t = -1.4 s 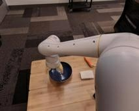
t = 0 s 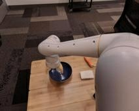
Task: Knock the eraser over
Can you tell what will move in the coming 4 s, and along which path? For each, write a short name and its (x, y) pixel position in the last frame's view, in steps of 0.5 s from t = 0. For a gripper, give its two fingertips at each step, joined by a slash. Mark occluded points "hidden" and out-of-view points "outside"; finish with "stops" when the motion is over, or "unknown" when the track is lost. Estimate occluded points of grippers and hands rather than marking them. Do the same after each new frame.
robot's right gripper: (49, 73)/(62, 72) (50, 74)/(64, 73) (55, 81)/(69, 81) (61, 87)/(76, 87) (61, 87)/(76, 87) (62, 87)/(77, 87) (67, 89)/(82, 90) (77, 92)/(91, 94) (88, 92)/(104, 95)

